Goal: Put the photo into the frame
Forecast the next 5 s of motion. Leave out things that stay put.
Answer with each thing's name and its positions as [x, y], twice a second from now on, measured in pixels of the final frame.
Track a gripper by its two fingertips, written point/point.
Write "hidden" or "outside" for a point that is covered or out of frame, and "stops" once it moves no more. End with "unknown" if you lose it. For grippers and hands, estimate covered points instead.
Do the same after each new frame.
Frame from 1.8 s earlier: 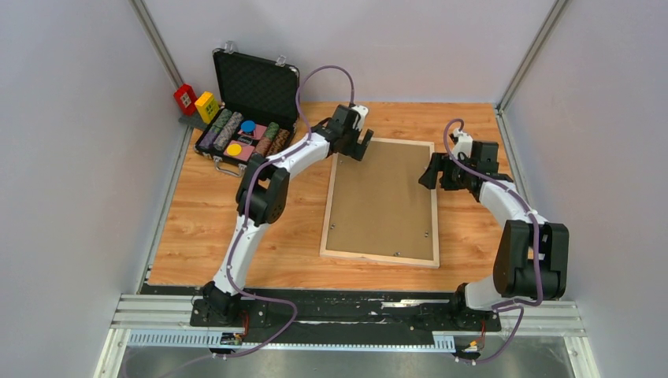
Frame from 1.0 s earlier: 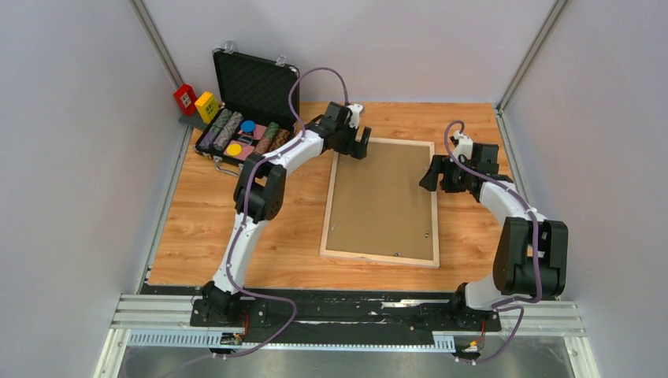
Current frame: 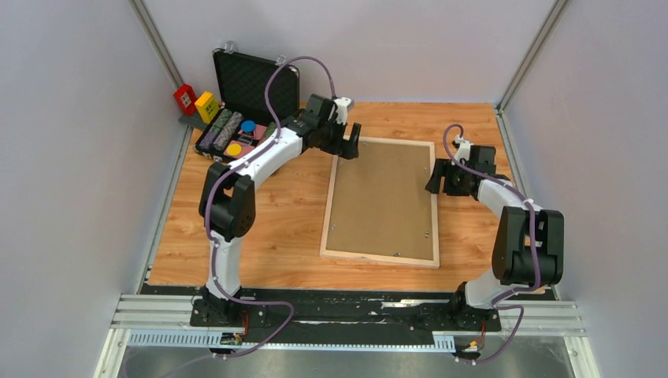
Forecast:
robot's left gripper: [334, 148]/[357, 155] [317, 180]/[339, 188] [316, 188]/[337, 195] [321, 186]/[338, 191] [331, 191]/[338, 192] [331, 196]/[335, 196] stops
robot's right gripper: [427, 187]/[446, 189] [431, 193]/[442, 194] [432, 193]/[436, 194] [434, 195]/[436, 195] [434, 199]/[436, 199] [424, 193]/[437, 193] [425, 185]/[436, 185] [429, 182]/[435, 182] [430, 179]/[434, 179] [424, 175]/[438, 176] [427, 187]/[442, 186]

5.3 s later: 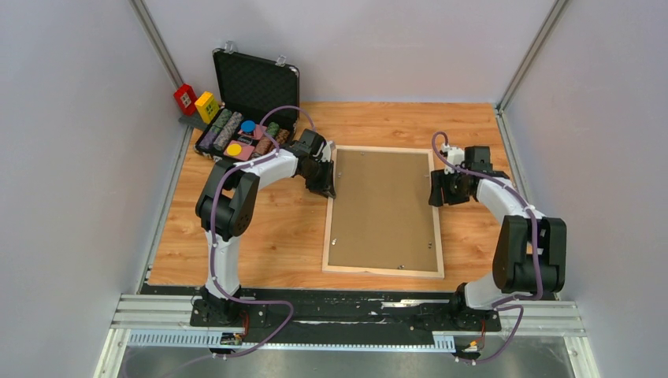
wooden picture frame: [383, 209] [382, 207] [379, 199] [376, 191] stops
robot's left gripper: [331, 197]/[335, 197] [331, 197]/[335, 197] [324, 188]/[328, 187] stops
robot's right gripper: [430, 202]/[444, 200] [433, 213]/[436, 213] [427, 194]/[430, 193] [423, 199]/[442, 197] [417, 220]/[434, 215] [421, 220]/[435, 216] [422, 221]/[433, 218] [425, 220]/[433, 218] [428, 219]/[433, 217] [421, 209]/[436, 204] [419, 190]/[432, 187]

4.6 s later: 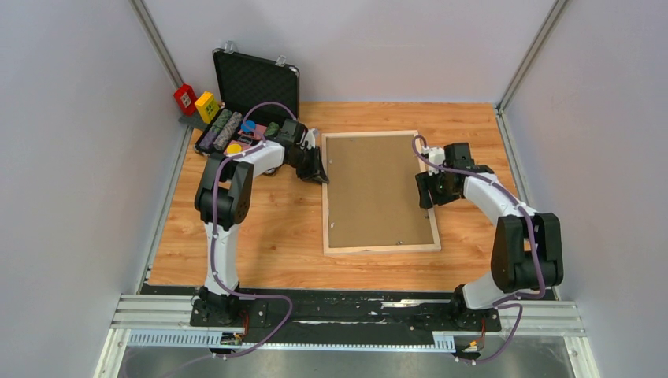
wooden picture frame: [376, 191] [377, 194] [378, 195] [395, 200] stops
robot's left gripper: [324, 183]/[328, 182] [325, 185]/[329, 184] [326, 186]/[330, 186] [331, 191]/[348, 189] [342, 206]/[359, 210] [338, 216]/[355, 228] [339, 221]/[353, 233] [341, 222]/[352, 231] stops
robot's right gripper: [421, 206]/[435, 201] [420, 186]/[432, 185] [426, 185]/[429, 185] [445, 191]/[448, 192] [450, 193]/[453, 194] stops

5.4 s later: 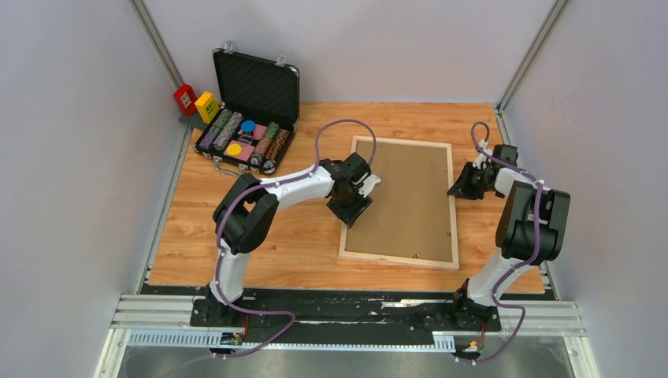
wooden picture frame: [400, 199] [400, 199] [400, 199] [397, 208] stops
robot's left gripper: [341, 218]/[352, 227] [341, 210]/[357, 225] [334, 166]/[355, 174] [339, 155]/[359, 159] [342, 162]/[362, 166] [343, 167]/[361, 171] [345, 170]/[360, 176] [347, 172]/[358, 177] [348, 173]/[356, 177] [348, 173]/[354, 176] [341, 173]/[359, 181]

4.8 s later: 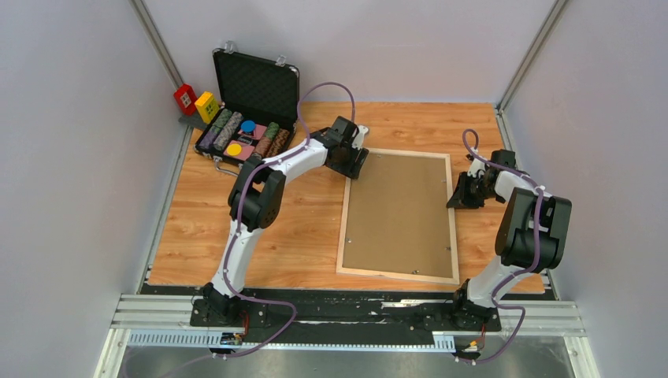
wooden picture frame: [399, 213] [399, 213] [395, 211] [389, 204] [383, 195] [378, 204] [387, 213] stops
robot's left gripper: [343, 172]/[358, 179] [336, 172]/[356, 181] [319, 165]/[341, 176] [304, 166]/[326, 180] [293, 170]/[314, 185] [298, 156]/[319, 169] [308, 160]/[329, 170] [310, 171]/[328, 181] [314, 175]/[329, 184] [312, 179]/[328, 188] [311, 181]/[327, 191]
robot's right gripper: [448, 205]/[451, 206] [444, 204]/[453, 206] [440, 202]/[447, 203] [434, 184]/[437, 183] [419, 169]/[421, 168] [408, 173]/[410, 171] [412, 176]/[413, 173] [412, 176]/[413, 173] [409, 179]/[415, 170] [426, 191]/[435, 186] [426, 185]/[429, 183]

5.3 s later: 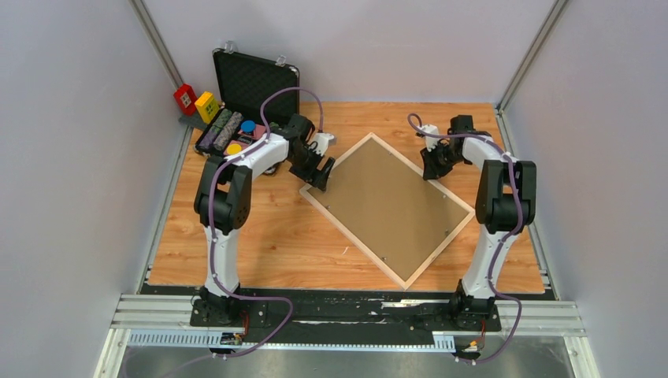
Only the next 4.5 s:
wooden picture frame: [387, 205] [380, 196] [374, 198] [381, 200] [389, 203] stops
robot's left gripper: [308, 181]/[325, 191] [304, 177]/[320, 189] [301, 172]/[319, 184] [311, 179]/[327, 189] [317, 197]/[330, 208] [315, 205]/[329, 218] [312, 200]/[325, 212] stops
robot's right gripper: [426, 178]/[428, 176] [411, 165]/[412, 163] [403, 165]/[403, 162] [409, 165]/[410, 162] [405, 162]/[407, 160] [401, 162]/[402, 160] [396, 164]/[399, 159] [396, 166]/[401, 159] [399, 159]/[407, 152] [420, 177]/[430, 171]

